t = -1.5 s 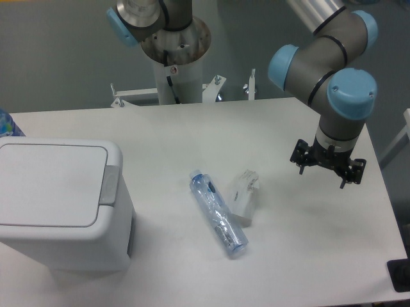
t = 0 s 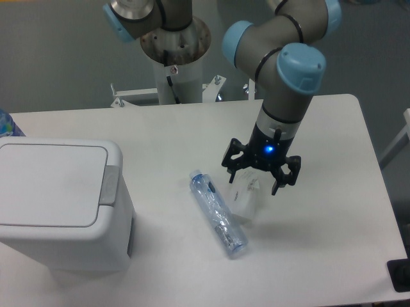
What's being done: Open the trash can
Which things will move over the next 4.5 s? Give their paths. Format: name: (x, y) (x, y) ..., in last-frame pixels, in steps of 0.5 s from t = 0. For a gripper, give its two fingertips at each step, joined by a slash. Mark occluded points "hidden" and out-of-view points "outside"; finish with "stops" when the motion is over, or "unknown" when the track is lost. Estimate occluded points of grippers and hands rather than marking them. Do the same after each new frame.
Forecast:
white trash can lid: (51, 185) (51, 185) (51, 185) (51, 185) (51, 185) (20, 173) (4, 168) stops
gripper: (270, 192)/(231, 181) (262, 198)/(219, 193) (215, 200)/(167, 191) (172, 208)/(124, 197) (163, 208)/(116, 197) (163, 209)/(117, 199) (164, 209)/(118, 198) (222, 213)/(175, 206) (329, 213)/(285, 208) (352, 197)/(310, 191)

